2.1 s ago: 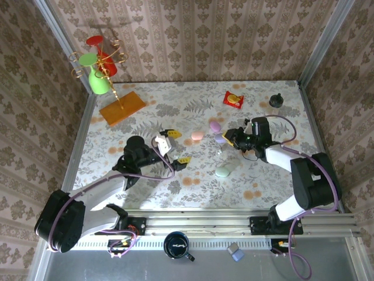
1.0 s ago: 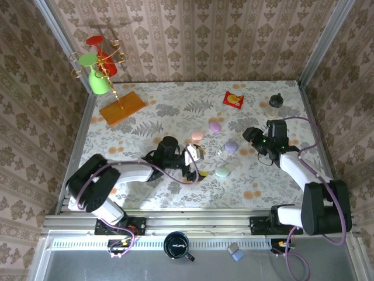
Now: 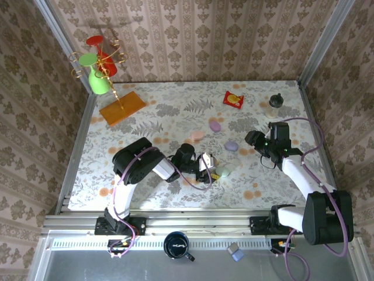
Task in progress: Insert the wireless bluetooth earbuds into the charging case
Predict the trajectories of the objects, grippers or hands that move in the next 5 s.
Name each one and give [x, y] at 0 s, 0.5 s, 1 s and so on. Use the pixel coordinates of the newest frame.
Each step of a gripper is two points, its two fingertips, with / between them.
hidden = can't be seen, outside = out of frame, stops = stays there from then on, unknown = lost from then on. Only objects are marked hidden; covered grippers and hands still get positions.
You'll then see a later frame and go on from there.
mint green charging case: [222, 172] [223, 171] [215, 158] [207, 145] [205, 142] [204, 134] [202, 129] stops
robot's left gripper: [218, 165]/[219, 176] [221, 166]/[221, 174] [214, 158]/[215, 166] [204, 140]/[206, 148] [203, 140]/[205, 147] [197, 131]/[203, 142] [196, 127]/[203, 141] [198, 126]/[203, 136] [201, 126]/[204, 134] stops
robot's right gripper: [248, 136]/[256, 143] [248, 138]/[256, 144] [238, 137]/[244, 143] [214, 139]/[219, 145] [207, 139]/[209, 141] [207, 128]/[207, 131] [205, 122]/[205, 125] [203, 123]/[203, 126] stops

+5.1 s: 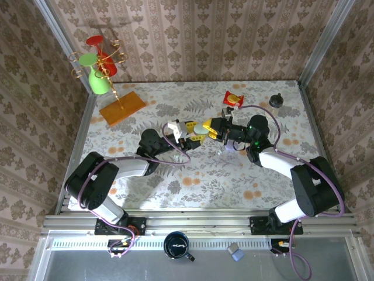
mint green charging case: [201, 129] [201, 129] [200, 131] [198, 135] [197, 137] [196, 138] [196, 136] [193, 137] [194, 138] stops
robot's left gripper: [202, 127]/[205, 135] [202, 127]/[206, 135] [202, 129]/[205, 136] [198, 135]/[200, 142] [197, 136]/[199, 143] [197, 137]/[199, 144] [197, 137]/[199, 143] [195, 136]/[197, 142] [195, 138]/[198, 145] stops
robot's right gripper: [203, 125]/[203, 128] [203, 125]/[203, 128] [205, 124]/[205, 131] [201, 133]/[209, 130] [197, 139]/[207, 130] [200, 140]/[210, 130] [201, 140]/[211, 129] [200, 133]/[211, 123] [201, 128]/[213, 119] [205, 132]/[216, 123] [198, 147]/[206, 134]

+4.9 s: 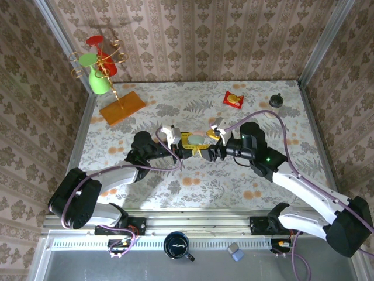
mint green charging case: [196, 139] [193, 139] [195, 139] [194, 140] [196, 142] [197, 142] [198, 142] [198, 141] [197, 137] [194, 134] [191, 132]
robot's left gripper: [197, 139]/[198, 146] [196, 139]/[198, 145] [197, 141]/[198, 148] [197, 141]/[198, 148] [199, 145]/[199, 152] [200, 144]/[199, 153] [200, 143]/[200, 153] [201, 143]/[200, 151] [200, 142]/[200, 149] [194, 137]/[195, 143] [192, 135]/[194, 141]
robot's right gripper: [198, 146]/[207, 134] [200, 138]/[210, 127] [203, 131]/[214, 122] [200, 136]/[210, 126] [199, 139]/[201, 135] [200, 138]/[200, 137] [200, 137]/[201, 136] [201, 136]/[201, 135] [200, 140]/[206, 129] [222, 129]/[231, 124] [222, 141]/[228, 144]

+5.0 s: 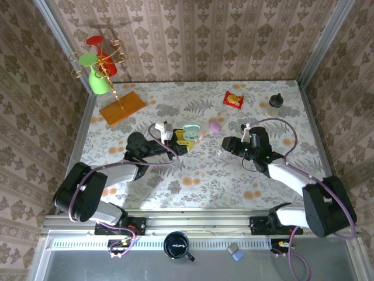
robot's left gripper: [192, 135]/[194, 141] [192, 136]/[193, 142] [192, 136]/[193, 143] [192, 136]/[193, 143] [192, 136]/[193, 143] [192, 136]/[193, 143] [191, 137]/[193, 143] [191, 137]/[193, 144] [191, 137]/[192, 144] [190, 137]/[192, 143] [184, 132]/[188, 137]
robot's right gripper: [222, 141]/[228, 143] [217, 145]/[223, 148] [219, 143]/[226, 146] [221, 140]/[229, 143] [219, 146]/[226, 149] [217, 146]/[223, 149] [217, 147]/[221, 149] [216, 149]/[219, 151] [215, 152]/[218, 153] [218, 150]/[221, 151] [229, 145]/[232, 146]

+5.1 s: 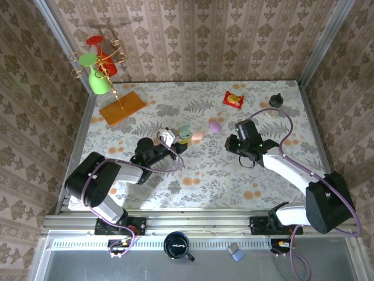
mint green charging case: [185, 132] [190, 136] [192, 138] [189, 137] [181, 133] [173, 129] [167, 127] [163, 125] stops
robot's left gripper: [185, 133]/[189, 138] [189, 137]/[194, 142] [193, 139]/[197, 144] [194, 140]/[198, 145] [193, 139]/[197, 144] [180, 135]/[185, 140] [163, 125]/[169, 129] stops
robot's right gripper: [228, 143]/[231, 144] [212, 135]/[215, 136] [197, 138]/[200, 138] [193, 137]/[196, 137] [190, 138]/[194, 138] [196, 136]/[205, 136] [190, 149]/[197, 151] [178, 157]/[183, 159] [176, 156]/[180, 158] [175, 153]/[178, 155] [176, 152]/[178, 153]

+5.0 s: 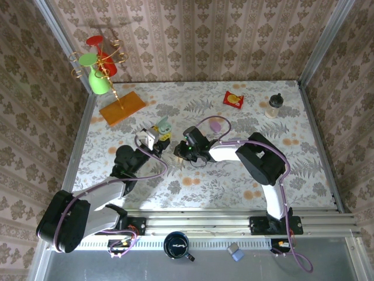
mint green charging case: [164, 126] [165, 127] [167, 129] [168, 130] [168, 130] [169, 131] [174, 136] [185, 145] stops
mint green earbud: [167, 128] [168, 129] [170, 131] [171, 132] [171, 132] [172, 133] [177, 138] [188, 148] stops
mint green earbud: hidden hidden [196, 163] [196, 163] [195, 163] [195, 163] hidden [198, 145] [192, 148] stops
robot's left gripper: [163, 127]/[169, 132] [165, 129]/[171, 134] [167, 131]/[172, 135] [167, 131]/[172, 135] [167, 131]/[173, 135] [167, 131]/[173, 136] [174, 137]/[178, 142] [184, 147]/[187, 153] [186, 147]/[189, 154] stops
robot's right gripper: [176, 152]/[178, 153] [191, 157]/[194, 158] [196, 159]/[200, 161] [195, 157]/[201, 158] [194, 160]/[198, 161] [195, 160]/[197, 160] [203, 145]/[205, 145] [198, 142]/[200, 140] [193, 146]/[194, 143] stops

